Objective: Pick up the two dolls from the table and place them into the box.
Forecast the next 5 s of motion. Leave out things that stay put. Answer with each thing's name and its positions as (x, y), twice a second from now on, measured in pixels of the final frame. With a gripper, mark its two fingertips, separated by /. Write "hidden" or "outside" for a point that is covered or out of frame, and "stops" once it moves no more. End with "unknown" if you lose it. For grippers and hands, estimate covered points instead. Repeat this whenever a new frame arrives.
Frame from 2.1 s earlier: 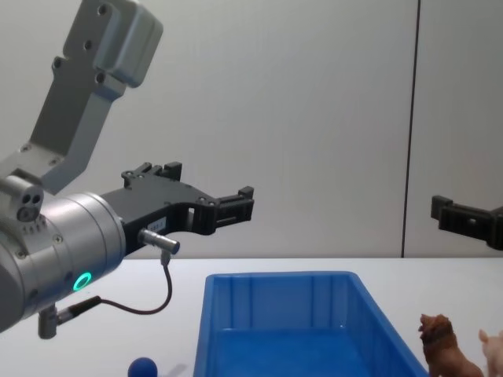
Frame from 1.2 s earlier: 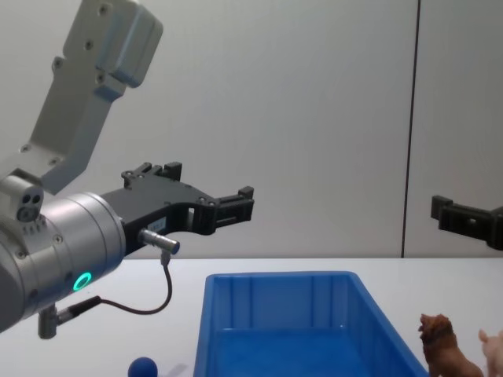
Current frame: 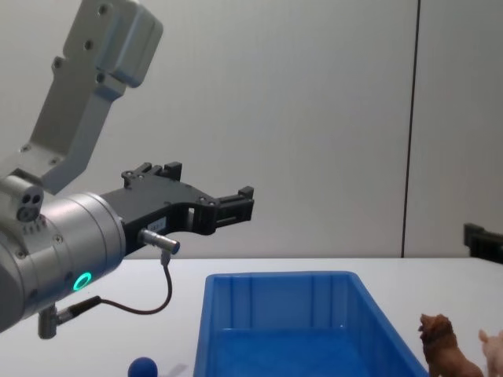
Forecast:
pink toy pig: (495, 354) (495, 354) (495, 354) (498, 354) (497, 354) (489, 306) (436, 256) (333, 292) (247, 371) stops
right gripper: (470, 235)/(501, 220) (498, 297)/(501, 278) (501, 343)/(501, 323) outside outside (492, 317)/(501, 302) (431, 259)/(463, 248) (365, 254)/(404, 240) (348, 277)/(404, 258) (387, 293)/(450, 273) (427, 309)/(496, 288)

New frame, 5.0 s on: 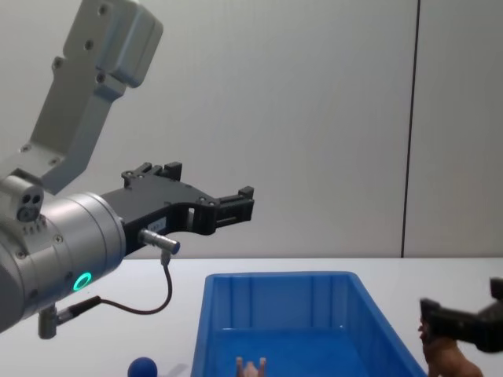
brown toy lion: (448, 353) (448, 353) (448, 353) (437, 323) (423, 285) (377, 300) (310, 351) (296, 361) stops
left gripper: (175, 171)/(248, 196) (175, 171)/(248, 196) (175, 171)/(248, 196) (175, 171)/(248, 196) (175, 171)/(248, 196) (175, 171)/(248, 196) (175, 171)/(248, 196) (174, 173)/(246, 197) (170, 176)/(242, 200) (143, 211)/(214, 236) (110, 254)/(179, 279)
right gripper: (427, 309)/(496, 288) (438, 363)/(501, 338) (450, 375)/(490, 367) (438, 348)/(473, 341) (422, 313)/(455, 303) (388, 290)/(429, 275) (343, 275)/(398, 255) (355, 274)/(422, 253) (388, 274)/(458, 257) (398, 274)/(469, 258) (403, 274)/(474, 258)

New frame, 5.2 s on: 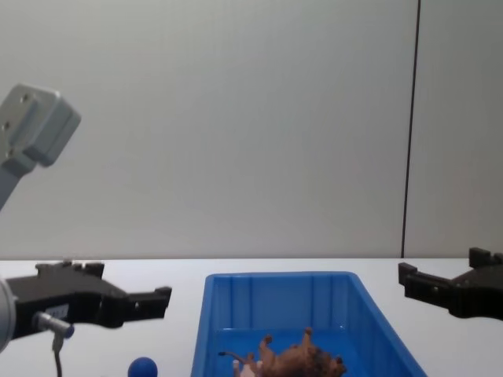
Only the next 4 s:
pink toy pig: (248, 373) (248, 373) (248, 373) (248, 373) (248, 373) (248, 373) (249, 373) (255, 373) (262, 373)
blue rounded toy: (142, 371) hidden hidden hidden (146, 368) (165, 310) (191, 272) (248, 318) (305, 363)
left gripper: (97, 272)/(165, 296) (99, 304)/(164, 329) (104, 333)/(163, 358) (120, 349)/(161, 366) (135, 358)/(161, 370) (151, 294)/(176, 304) (171, 238)/(197, 249) (206, 216)/(245, 232) (240, 194)/(293, 216)

